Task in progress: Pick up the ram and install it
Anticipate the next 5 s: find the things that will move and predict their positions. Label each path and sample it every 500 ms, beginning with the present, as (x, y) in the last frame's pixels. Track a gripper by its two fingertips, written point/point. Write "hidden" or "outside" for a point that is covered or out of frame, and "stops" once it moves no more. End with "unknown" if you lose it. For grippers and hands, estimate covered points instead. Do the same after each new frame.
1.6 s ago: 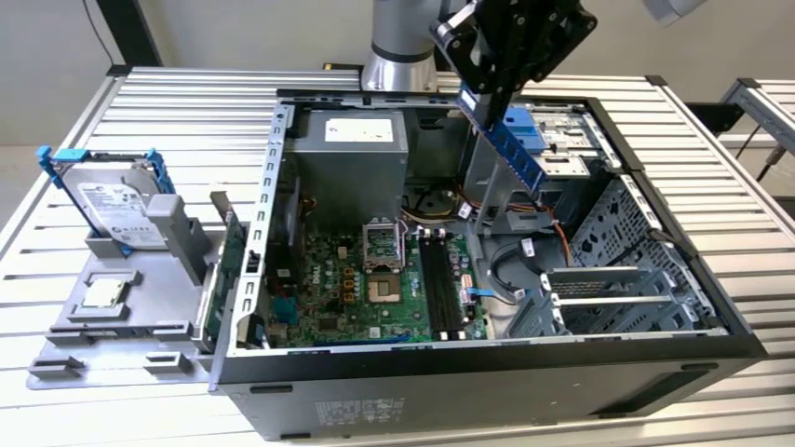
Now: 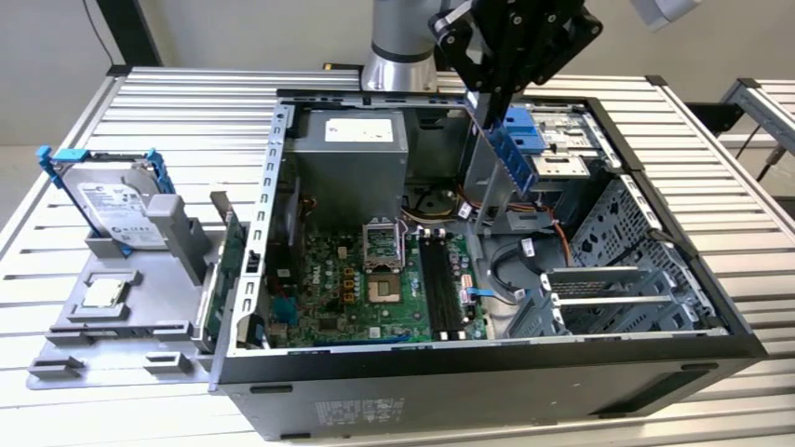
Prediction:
blue RAM stick: (498, 135) (498, 135) (498, 137) (497, 139) (498, 143) (499, 147) (500, 151) (501, 155) (501, 161) (502, 167) (503, 173)
gripper: (487, 122)/(487, 122) (488, 123)/(488, 123) (488, 123)/(488, 123) (487, 127)/(487, 127) (487, 132)/(487, 132) (489, 136)/(489, 136) (491, 140)/(491, 140) (494, 144)/(494, 144) (497, 148)/(497, 148) (499, 154)/(499, 154) (497, 161)/(497, 161)

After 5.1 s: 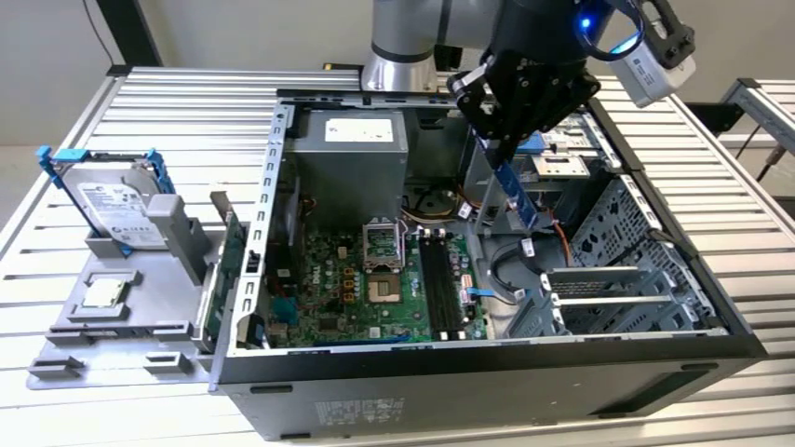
blue RAM stick: (503, 174) (500, 180) (498, 183) (496, 186) (495, 188) (493, 192) (492, 196) (490, 200) (488, 206) (484, 211) (476, 217)
gripper: (497, 162)/(497, 162) (495, 168)/(495, 168) (493, 171)/(493, 171) (492, 174)/(492, 174) (491, 176)/(491, 176) (490, 179)/(490, 179) (489, 182)/(489, 182) (487, 187)/(487, 187) (485, 192)/(485, 192) (482, 198)/(482, 198) (473, 204)/(473, 204)

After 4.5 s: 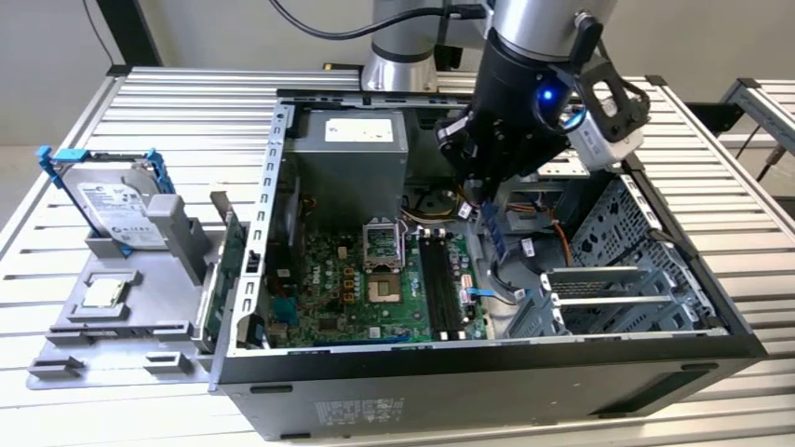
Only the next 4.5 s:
blue RAM stick: (484, 211) (476, 217) (469, 222) (465, 227) (461, 233) (458, 238) (458, 243) (458, 250) (460, 256) (461, 261)
gripper: (482, 198)/(482, 198) (473, 204)/(473, 204) (461, 210)/(461, 210) (459, 216)/(459, 216) (458, 221)/(458, 221) (458, 225)/(458, 225) (457, 233)/(457, 233) (457, 241)/(457, 241) (460, 246)/(460, 246) (460, 250)/(460, 250)

